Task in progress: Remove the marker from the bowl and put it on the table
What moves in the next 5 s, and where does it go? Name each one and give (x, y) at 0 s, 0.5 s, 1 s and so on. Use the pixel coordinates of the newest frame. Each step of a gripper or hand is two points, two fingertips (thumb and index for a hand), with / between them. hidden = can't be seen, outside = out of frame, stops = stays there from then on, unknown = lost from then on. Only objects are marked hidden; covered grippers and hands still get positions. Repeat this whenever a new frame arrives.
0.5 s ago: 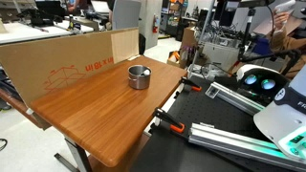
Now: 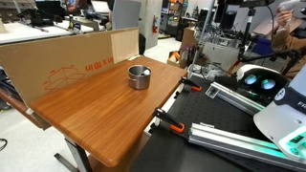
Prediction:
operator's hand: (280, 10)/(290, 13) (273, 15)/(276, 19) (265, 21)/(262, 25) (260, 26)/(252, 32) (257, 35)/(249, 41) (254, 43)/(246, 49) (253, 51)/(246, 55) (254, 57)/(247, 61) (255, 60)/(249, 64) outside outside
gripper: (219, 22)/(225, 28) (217, 17)/(222, 19) (214, 13)/(216, 7) (194, 13)/(187, 2) (177, 21)/(162, 12) (166, 30)/(147, 25) (160, 41)/(140, 38) (155, 52)/(136, 52) (155, 61)/(136, 64) (156, 68)/(138, 74) (150, 71)/(139, 74)

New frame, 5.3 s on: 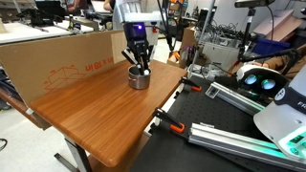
black and white marker: (140, 77) (138, 73) (135, 68) (132, 63) (130, 58) (120, 69) (116, 82) (114, 85) (113, 87) (116, 87) (118, 86)
gripper: (147, 72)/(143, 74) (146, 69)/(142, 70) (143, 58)/(139, 58) (148, 52)/(144, 53) (138, 53)/(134, 53) (129, 64)/(124, 65) (123, 79)/(119, 80) (122, 87)/(117, 89) (120, 89)/(116, 91) (122, 88)/(108, 94) (125, 83)/(105, 92)

